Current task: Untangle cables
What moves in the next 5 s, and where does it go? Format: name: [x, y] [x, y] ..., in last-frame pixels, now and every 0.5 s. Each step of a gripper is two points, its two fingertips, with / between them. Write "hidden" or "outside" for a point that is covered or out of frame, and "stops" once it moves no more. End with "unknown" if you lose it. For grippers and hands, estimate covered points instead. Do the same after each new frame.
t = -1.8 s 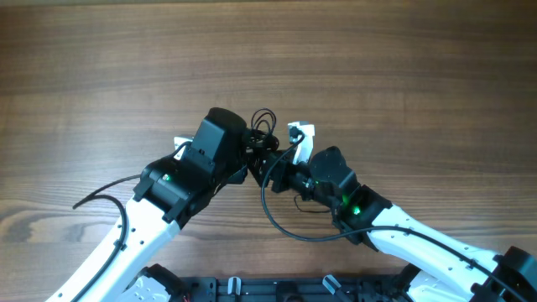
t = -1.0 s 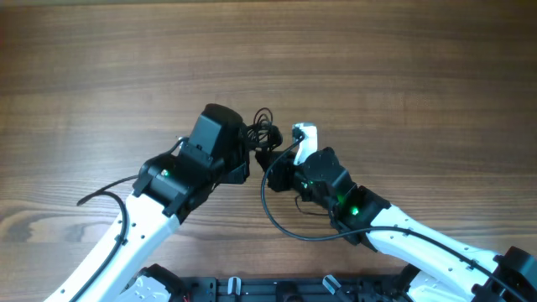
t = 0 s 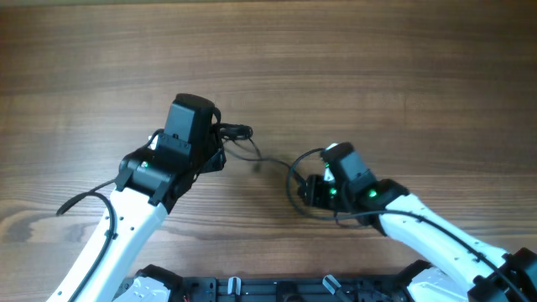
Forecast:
tangled black cables: [248, 143] [253, 140] [262, 130] [262, 124] [265, 128] [276, 127] [288, 121] [290, 132] [286, 148] stops
robot's left gripper: [215, 131]/[215, 131] [227, 136]/[227, 136] [251, 123]/[251, 123] [244, 115]/[244, 115] [258, 119]/[258, 119] [264, 123]/[264, 123] [235, 163]/[261, 130] [219, 162]/[243, 126] [224, 122]/[253, 113] [229, 120]/[249, 123] [239, 132]/[262, 138]
robot's right gripper: [299, 189]/[316, 193] [279, 147]/[304, 158] [249, 170]/[273, 180] [252, 182]/[280, 184] [282, 146]/[305, 154] [270, 133]/[275, 144] [286, 127]/[287, 128] [308, 121]/[308, 121] [300, 141]/[301, 140] stops

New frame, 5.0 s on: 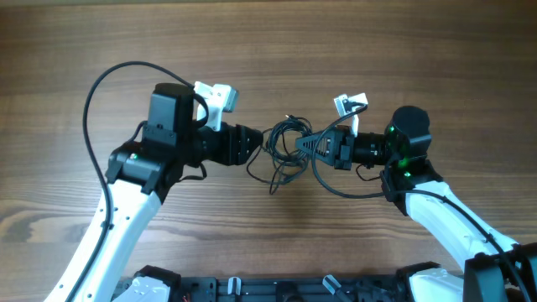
tangled black cables: [283, 150] [282, 150] [281, 150] [279, 151] [280, 146] [280, 152] [280, 156] [282, 153] [292, 133] [296, 119] [281, 135]
robot's left gripper: [239, 132]/[262, 138] [244, 137]/[267, 140] [211, 166]/[236, 162] [184, 181]/[213, 167] [208, 154]/[234, 123] [224, 136]/[253, 109] [178, 157]/[194, 118] [215, 148]/[243, 120] [251, 156]/[277, 142] [253, 161]/[284, 148] [190, 131]/[230, 126]
robot's right gripper: [297, 143]/[297, 142] [297, 146]/[297, 145] [298, 141]/[297, 140] [296, 140]/[295, 139] [297, 137]/[297, 136] [297, 147]/[297, 146] [297, 149]/[297, 149] [297, 142]/[297, 141] [302, 116]/[302, 115] [310, 100]/[311, 100] [297, 135]/[298, 134]

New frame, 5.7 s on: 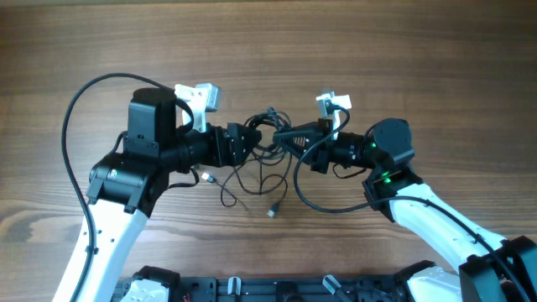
tangled black cables: [260, 157] [260, 155] [254, 154] [246, 151] [238, 149] [235, 149] [232, 137] [239, 140] [247, 143] [255, 146] [260, 155]
robot's left gripper: [230, 132]/[260, 135] [241, 127]/[262, 130] [229, 120]/[229, 120] [213, 133]/[214, 132] [228, 138]/[228, 138] [206, 125]/[206, 125] [201, 117]/[201, 117] [221, 123]/[221, 123] [210, 118]/[210, 118] [225, 125]/[225, 125] [244, 143]/[244, 143]
robot's right gripper: [275, 136]/[275, 135] [275, 135]/[275, 134] [265, 159]/[273, 147] [223, 174]/[251, 154] [255, 148]/[256, 148] [293, 131]/[294, 131] [241, 177]/[268, 160] [229, 170]/[233, 168] [268, 162]/[274, 160] [258, 171]/[291, 154] [277, 148]/[309, 138]

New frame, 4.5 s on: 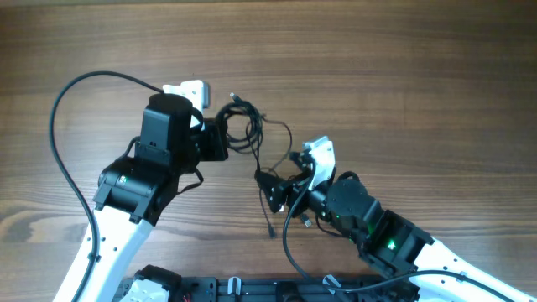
tangled black cables: [255, 146] [260, 155] [266, 163] [273, 172] [287, 180] [291, 180] [273, 162] [256, 155] [275, 171] [294, 186] [304, 188]
robot's left gripper: [225, 125]/[225, 125] [244, 143]/[244, 143] [248, 149]/[249, 149] [255, 146]/[256, 146] [265, 170]/[265, 170] [263, 171]/[264, 171] [239, 141]/[239, 141] [217, 130]/[217, 130] [266, 158]/[267, 158] [284, 179]/[284, 179] [286, 166]/[291, 170]
robot's right gripper: [258, 171]/[291, 154] [277, 148]/[309, 138] [282, 140]/[315, 133] [279, 142]/[311, 137] [315, 107]/[348, 110] [399, 98]/[433, 120] [331, 143]/[355, 146] [323, 152]/[341, 154] [308, 152]/[324, 133] [305, 166]/[308, 149] [306, 159]/[306, 159]

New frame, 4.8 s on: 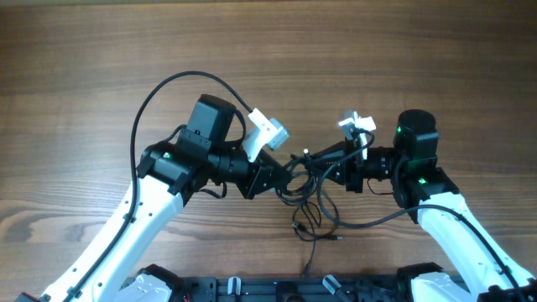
tangled black cables: [305, 195] [301, 176] [297, 162] [294, 161] [291, 161] [289, 162] [288, 162] [287, 163] [284, 163] [278, 164] [274, 165]
robot's left gripper: [290, 178]/[291, 178] [270, 146]/[291, 154] [261, 138]/[283, 134] [237, 150]/[253, 144] [241, 134]/[265, 120] [258, 138]/[286, 127] [268, 136]/[287, 128] [273, 131]/[274, 130] [266, 133]/[267, 133] [260, 133]/[261, 133] [250, 128]/[251, 128]
robot's right gripper: [306, 164]/[306, 162] [314, 132]/[315, 132] [300, 121]/[300, 122] [299, 117]/[299, 118] [300, 118]/[300, 119] [299, 118]/[299, 119] [296, 120]/[296, 121] [295, 122]/[295, 123] [281, 137]/[295, 139] [284, 141]/[289, 138] [286, 150]/[301, 151]

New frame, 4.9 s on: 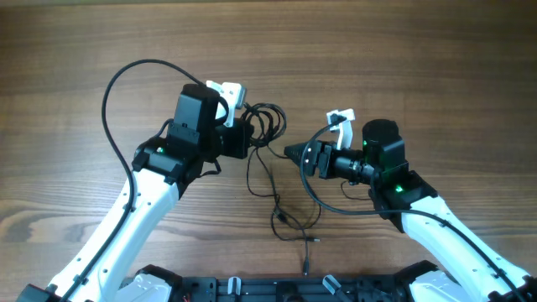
tangled black cables: [274, 164] [278, 166] [283, 167] [266, 148] [284, 145] [289, 147] [293, 149] stops
robot's left gripper: [251, 129]/[252, 129] [256, 130]/[256, 130] [269, 138]/[269, 138] [201, 136]/[211, 135] [181, 134]/[195, 127] [229, 126]/[256, 124] [280, 145]/[309, 154] [284, 147]/[317, 150] [276, 149]/[312, 145] [243, 150]/[279, 138] [228, 150]/[262, 134]
robot's right gripper: [286, 150]/[299, 150] [282, 141]/[293, 140] [287, 118]/[288, 118] [322, 97]/[323, 97] [348, 121]/[348, 121] [323, 126]/[329, 126] [352, 142]/[375, 168] [350, 141]/[368, 149] [341, 156]/[362, 151] [340, 166]/[361, 160] [341, 154]/[363, 147]

